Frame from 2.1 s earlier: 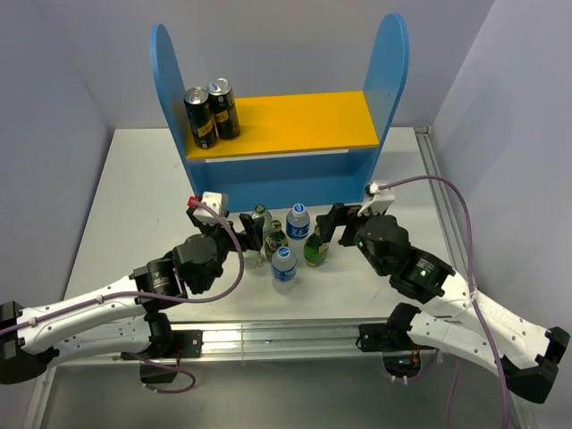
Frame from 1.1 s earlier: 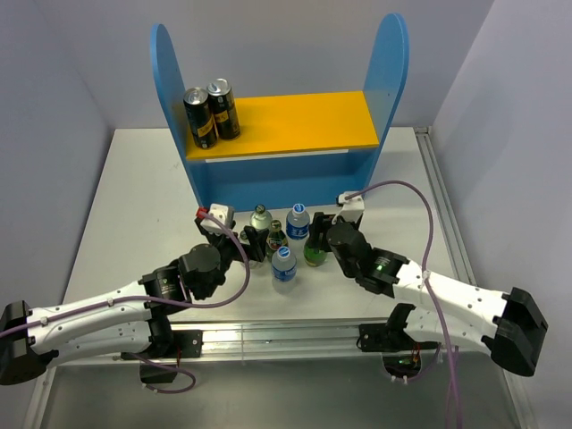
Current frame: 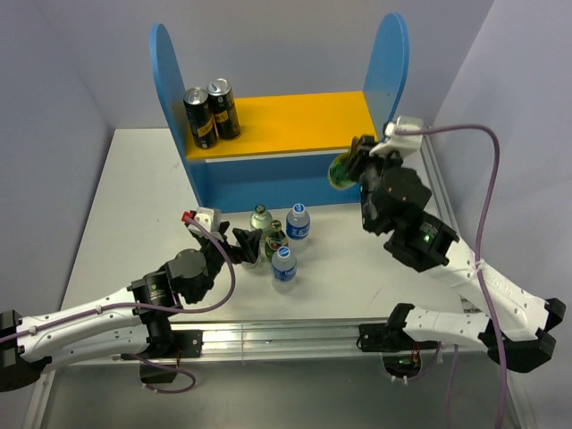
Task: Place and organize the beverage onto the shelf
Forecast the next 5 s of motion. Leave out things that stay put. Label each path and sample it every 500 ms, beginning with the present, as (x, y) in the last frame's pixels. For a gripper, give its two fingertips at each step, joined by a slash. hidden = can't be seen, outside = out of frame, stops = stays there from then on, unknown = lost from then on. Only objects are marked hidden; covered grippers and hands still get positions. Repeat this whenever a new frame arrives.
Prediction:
green glass bottle: (347, 166) hidden hidden hidden hidden (353, 98) stops
robot's left gripper: (229, 222)/(260, 229) (229, 222)/(260, 229) (228, 224)/(259, 231) (228, 224)/(259, 231) (245, 222)/(277, 232) (254, 216)/(285, 225) (262, 216)/(290, 224) (265, 218)/(292, 223) (268, 225)/(287, 228) (266, 232)/(284, 235) (261, 229)/(278, 234)
robot's right gripper: (355, 137)/(369, 138) (345, 68)/(359, 69) (351, 56)/(363, 57) (349, 58)/(385, 66) (357, 73)/(396, 84) (388, 106)/(425, 123) (394, 119)/(430, 137) (396, 127)/(431, 145) (397, 127)/(431, 146) (396, 127)/(431, 146) (391, 130)/(426, 148)

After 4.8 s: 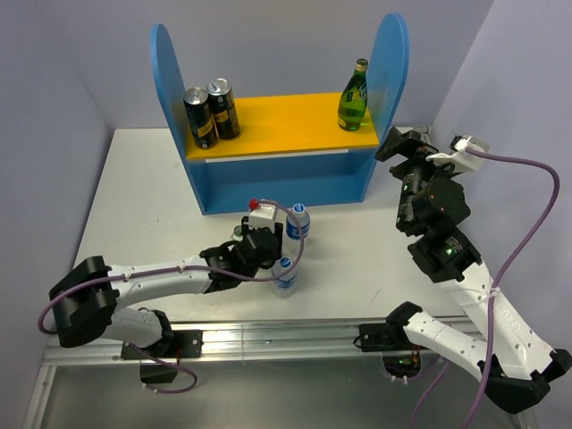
green glass bottle: hidden (285, 200) (298, 135) (309, 113) (322, 104) stops
blue-label plastic bottle: (298, 226) (298, 226) (298, 226) (298, 226) (298, 226) (298, 226) (298, 226) (299, 225) (310, 213) (341, 191) (344, 186)
robot's left gripper: (263, 234)/(280, 237) (276, 183)/(294, 189) (291, 98)/(310, 103) (311, 86)/(327, 91) (316, 81)/(342, 90) (288, 90)/(324, 102) (231, 170)/(267, 179) (226, 202)/(259, 210) (225, 206)/(258, 215) stops
robot's right gripper: (394, 128)/(428, 146) (388, 147)/(420, 164) (390, 164)/(420, 180) (390, 168)/(421, 184) (392, 169)/(422, 185) (379, 170)/(410, 183) (296, 223)/(325, 218) (283, 223)/(308, 219) (299, 209)/(318, 208) (335, 182)/(354, 187) (337, 180)/(355, 185)

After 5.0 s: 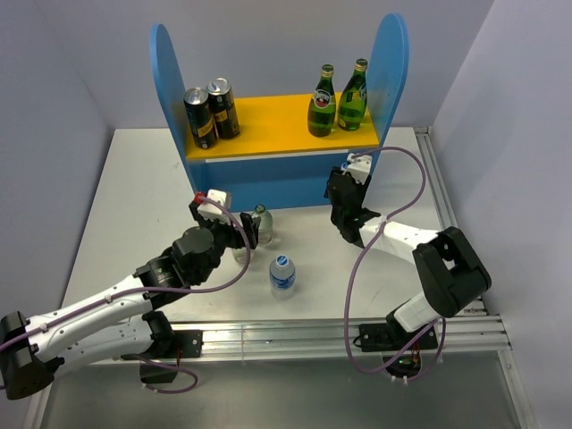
blue-label plastic bottle: (344, 186) (345, 175) hidden hidden (340, 173) stops
robot's left gripper: (227, 209)/(259, 217) (227, 210)/(259, 218) (227, 210)/(259, 218) (227, 210)/(259, 218) (227, 210)/(259, 218) (229, 214)/(260, 223) (255, 256)/(280, 276) (266, 272)/(292, 291) (285, 262)/(300, 270) (304, 221)/(321, 228) (308, 181)/(324, 186)
robot's right gripper: (337, 180)/(355, 184) (337, 164)/(356, 170) (334, 163)/(352, 170) (329, 156)/(356, 167) (334, 162)/(361, 173) (340, 172)/(368, 185) (339, 203)/(367, 214) (342, 207)/(371, 218) (349, 206)/(376, 218) (353, 208)/(380, 220) (353, 208)/(380, 220)

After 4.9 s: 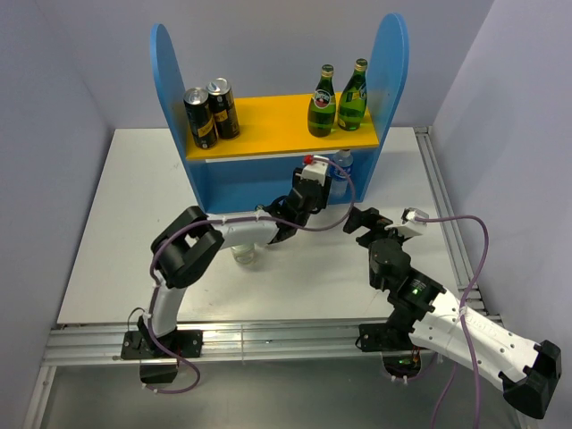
small clear glass bottle: (262, 224) (262, 224) (262, 224) (262, 224) (262, 224) (262, 224) hidden (262, 224) (262, 224) (263, 220) (268, 214)
robot's left gripper: (308, 182)/(325, 187) (316, 175)/(332, 179) (315, 171)/(331, 175) (310, 166)/(338, 173) (304, 169)/(331, 176) (303, 165)/(331, 173) (288, 200)/(320, 215) (236, 263)/(266, 268) (234, 256)/(264, 255) (228, 242)/(257, 239) (237, 228)/(259, 226)
robot's right gripper: (353, 208)/(380, 220) (350, 208)/(378, 221) (348, 209)/(375, 221) (346, 210)/(374, 221) (345, 210)/(373, 221) (344, 211)/(372, 222) (327, 213)/(355, 218) (314, 218)/(343, 219) stops

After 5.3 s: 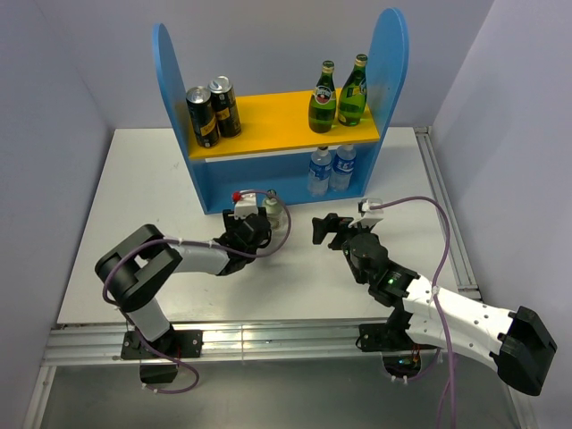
robot's left gripper: (238, 222)/(259, 221) (230, 213)/(252, 211) (221, 196)/(242, 192) (216, 187)/(236, 183) (215, 186)/(242, 179) (217, 194)/(246, 188) (234, 225)/(265, 224) (259, 212)/(288, 214) (261, 200)/(282, 201) (251, 192)/(272, 194) (249, 176)/(270, 176)

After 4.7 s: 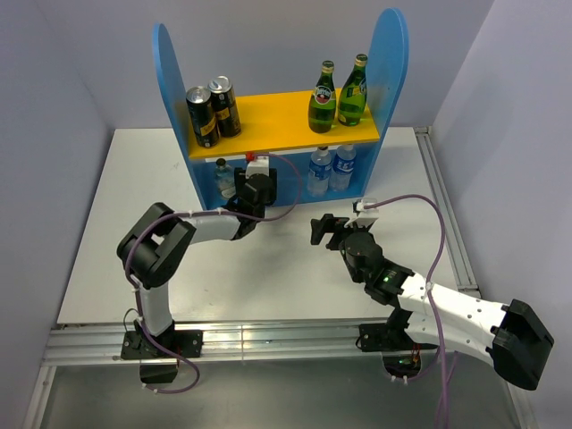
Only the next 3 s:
small clear glass bottle: (226, 180) (224, 175) (215, 175) stops
robot's left gripper: (247, 180)/(268, 181) (244, 174)/(264, 173) (239, 172)/(267, 170) (236, 180)/(264, 177) (231, 205)/(259, 202) (217, 207)/(252, 202) (183, 205)/(215, 201)
robot's right gripper: (313, 220)/(342, 220) (313, 220)/(342, 220) (312, 220)/(341, 220) (312, 220)/(341, 220) (312, 220)/(341, 220) (322, 191)/(351, 192) (351, 200)/(381, 195)

